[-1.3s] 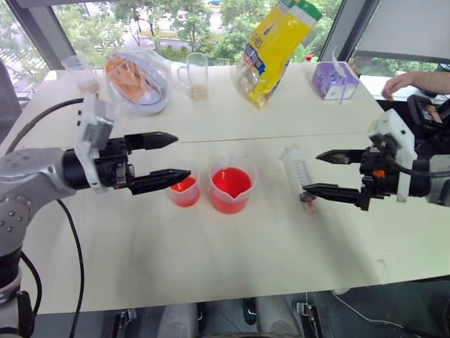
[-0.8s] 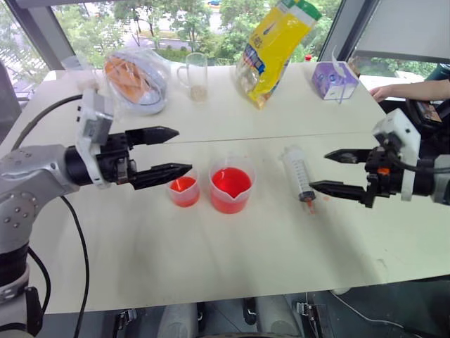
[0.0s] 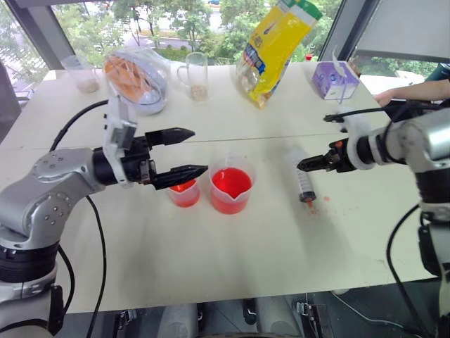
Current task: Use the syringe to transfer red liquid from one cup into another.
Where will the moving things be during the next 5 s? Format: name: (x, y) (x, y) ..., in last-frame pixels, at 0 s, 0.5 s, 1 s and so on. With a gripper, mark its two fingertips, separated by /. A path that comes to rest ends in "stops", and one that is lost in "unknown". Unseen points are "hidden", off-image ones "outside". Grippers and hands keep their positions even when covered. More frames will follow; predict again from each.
clear plastic syringe: (300, 175) (303, 175) (295, 146) (261, 103) (240, 138) (231, 154) (229, 155) (233, 151) (234, 146) (228, 148) (228, 123)
left gripper: (195, 133)/(208, 168) (192, 135)/(207, 170) (186, 126)/(201, 160) (186, 104)/(199, 139) (197, 101)/(207, 137) (219, 99)/(228, 135) (229, 123)/(231, 127) (233, 117)/(234, 121) (234, 108)/(235, 112) (228, 93)/(232, 107) (187, 84)/(198, 113)
right gripper: (301, 162)/(297, 167) (295, 162)/(290, 170) (287, 130)/(277, 139) (262, 86)/(244, 96) (244, 123)/(225, 135) (236, 140)/(216, 153) (234, 142)/(214, 155) (236, 138)/(217, 151) (238, 137)/(218, 151) (234, 143)/(214, 157) (235, 120)/(213, 135)

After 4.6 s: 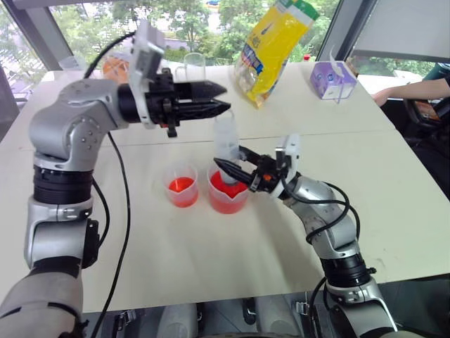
clear plastic syringe: (226, 149) (229, 117) (181, 96) (175, 123) (172, 136) (169, 136) (167, 136) (174, 132) (189, 126) (276, 114) (304, 161)
left gripper: (226, 90)/(231, 106) (177, 82)/(190, 115) (128, 51)/(147, 89) (157, 71)/(172, 103) (175, 91)/(177, 96) (172, 96)/(174, 102) (169, 100)/(172, 106) (169, 96)/(181, 121) (160, 98)/(179, 131) (181, 108)/(196, 141) (192, 120)/(205, 154)
right gripper: (233, 144)/(213, 158) (236, 113)/(213, 129) (188, 94)/(165, 109) (180, 119)/(160, 136) (176, 131)/(158, 149) (172, 130)/(155, 148) (168, 124)/(150, 143) (176, 118)/(158, 135) (191, 114)/(174, 128) (272, 101)/(261, 108) (296, 149)/(290, 154)

